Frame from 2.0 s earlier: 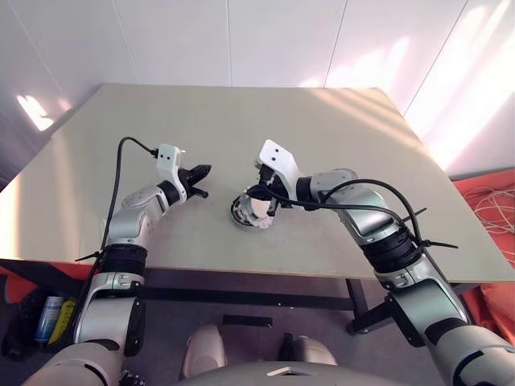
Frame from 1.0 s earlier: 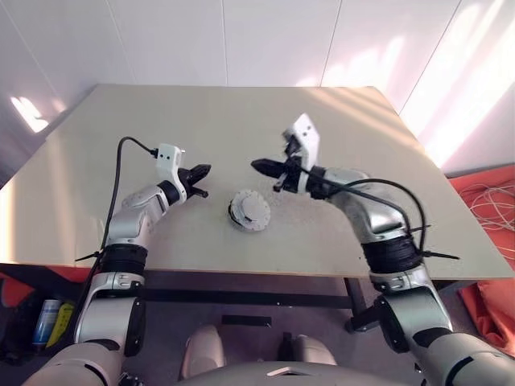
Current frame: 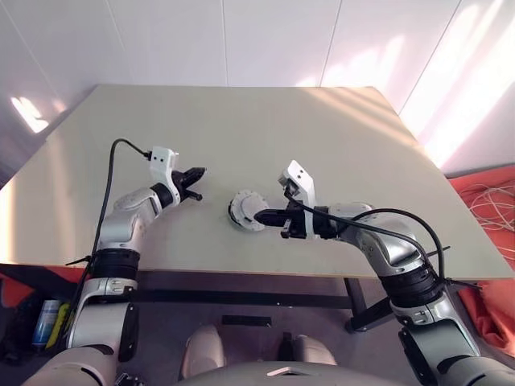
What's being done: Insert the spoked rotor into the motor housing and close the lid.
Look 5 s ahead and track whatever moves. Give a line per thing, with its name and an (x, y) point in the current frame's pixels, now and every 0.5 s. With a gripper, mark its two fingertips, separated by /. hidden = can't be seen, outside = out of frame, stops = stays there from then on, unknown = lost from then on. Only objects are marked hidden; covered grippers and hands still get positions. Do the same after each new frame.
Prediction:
right gripper: (253, 217)/(257, 214) (234, 211)/(238, 209) (238, 203)/(242, 200) (240, 203)/(242, 196) (237, 208)/(243, 195) (235, 213)/(243, 194) stops

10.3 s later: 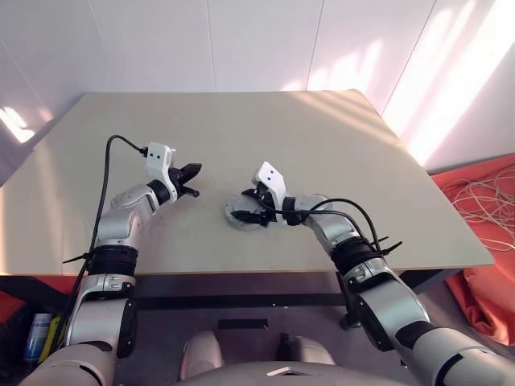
round silver lid: (245, 210) (249, 209) (253, 209) stops
right gripper: (231, 213)/(241, 193) (234, 215)/(243, 193) (238, 216)/(247, 194) (241, 217)/(249, 196) (241, 218)/(251, 198) (239, 215)/(248, 194) stops

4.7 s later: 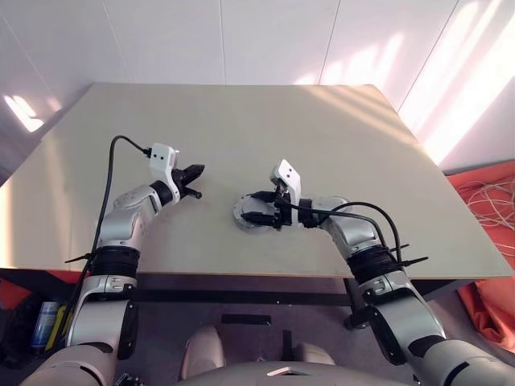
left gripper: (204, 165)/(202, 170) (204, 165)/(201, 170) (204, 165)/(201, 170) (204, 165)/(201, 170) (204, 165)/(201, 170) (204, 165)/(201, 170) (204, 166)/(201, 170) (213, 169)/(210, 173) (260, 186)/(256, 191) (270, 202)/(265, 207) (258, 206)/(253, 211)

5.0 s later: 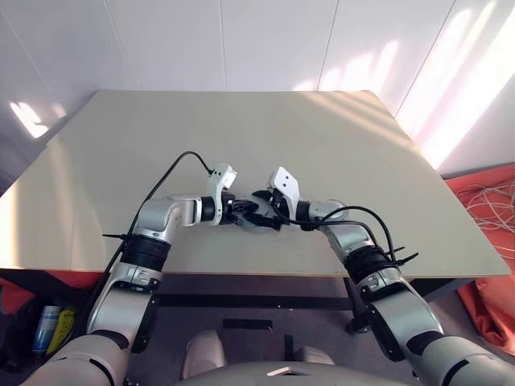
round silver lid: (257, 211) (257, 210) (257, 211) (257, 211) (257, 211) (250, 213) (245, 210) (243, 205) stops
round metal motor housing: (257, 216) (257, 216) (257, 216) (257, 217) (257, 218) (250, 218) (245, 215) (243, 211) stops
left gripper: (258, 206)/(253, 211) (259, 206)/(253, 211) (257, 203)/(252, 210) (258, 202)/(253, 210) (258, 202)/(253, 210) (253, 201)/(249, 208) (250, 199)/(245, 207) (249, 194)/(244, 202) stops
right gripper: (243, 215)/(252, 194) (244, 217)/(255, 191) (270, 222)/(278, 195) (287, 188)/(287, 185) (296, 224)/(282, 211) (266, 224)/(252, 206) (261, 218)/(247, 199) (260, 210)/(249, 197) (259, 206)/(250, 195) (260, 203)/(252, 192) (261, 202)/(254, 191)

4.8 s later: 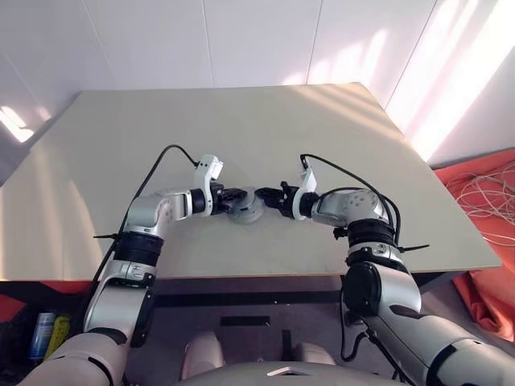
round silver lid: (245, 202) (245, 201) (243, 200) (244, 198) (243, 193) (244, 190) (244, 188) (245, 176) (247, 161) (246, 153) (242, 149)
round metal motor housing: (245, 207) (245, 207) (244, 205) (244, 203) (245, 199) (245, 197) (245, 195) (246, 183) (248, 168) (247, 161) (243, 157)
left gripper: (247, 192)/(243, 199) (247, 191)/(242, 199) (223, 167)/(219, 172) (211, 158)/(208, 163) (207, 159)/(204, 165) (206, 160)/(203, 166) (205, 161)/(203, 166) (201, 161)/(198, 167) (197, 159)/(194, 164) (202, 156)/(203, 167) (214, 156)/(219, 174)
right gripper: (261, 202)/(254, 191) (261, 201)/(254, 191) (261, 199)/(254, 189) (261, 196)/(255, 186) (262, 191)/(255, 180) (262, 189)/(256, 178) (262, 188)/(257, 177) (264, 178)/(259, 167) (267, 165)/(262, 154) (266, 158)/(262, 146) (263, 153)/(258, 141)

